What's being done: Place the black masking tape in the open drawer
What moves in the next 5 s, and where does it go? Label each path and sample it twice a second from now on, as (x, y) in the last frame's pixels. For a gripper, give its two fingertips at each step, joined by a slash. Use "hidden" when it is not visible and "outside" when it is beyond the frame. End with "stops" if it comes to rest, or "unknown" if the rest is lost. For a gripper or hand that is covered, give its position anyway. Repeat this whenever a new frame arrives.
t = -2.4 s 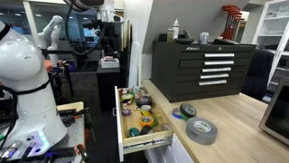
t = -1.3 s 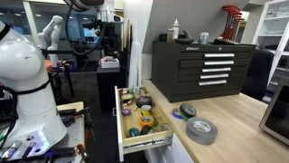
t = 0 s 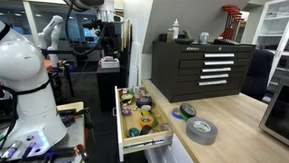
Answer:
gripper: (116, 58)/(108, 56) (116, 58)/(108, 56) (116, 58)/(108, 56) (116, 58)/(108, 56) (116, 58)/(108, 56) (116, 58)/(108, 56) (116, 58)/(108, 56) (116, 58)/(108, 56) (123, 62)/(115, 60) (141, 74)/(132, 72) (156, 85)/(147, 82)

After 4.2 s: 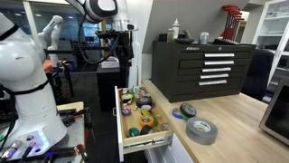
gripper: (130, 67)/(123, 65) (147, 79)/(138, 77) (161, 86)/(152, 83) (162, 87)/(153, 84) (165, 90)/(156, 86) (173, 98)/(164, 93) (184, 104)/(173, 99) (188, 108)/(177, 103) (187, 110)/(175, 104) (184, 109)/(176, 106) (182, 109)/(180, 108)

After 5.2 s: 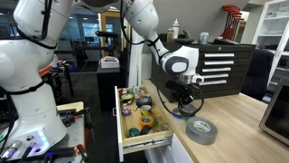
black tape roll: (187, 110) (189, 102) (183, 97) (165, 99) (150, 104) (145, 108) (144, 115) (143, 117) stops
gripper: (182, 109)/(180, 108) (185, 102)/(183, 101) (179, 96)/(177, 95) (161, 98)/(160, 98) (146, 105)/(145, 104) (141, 107)/(140, 106) (140, 113)/(139, 113) (139, 117)/(138, 116) (139, 114)/(138, 113) (143, 114)/(140, 112) (150, 109)/(142, 104)

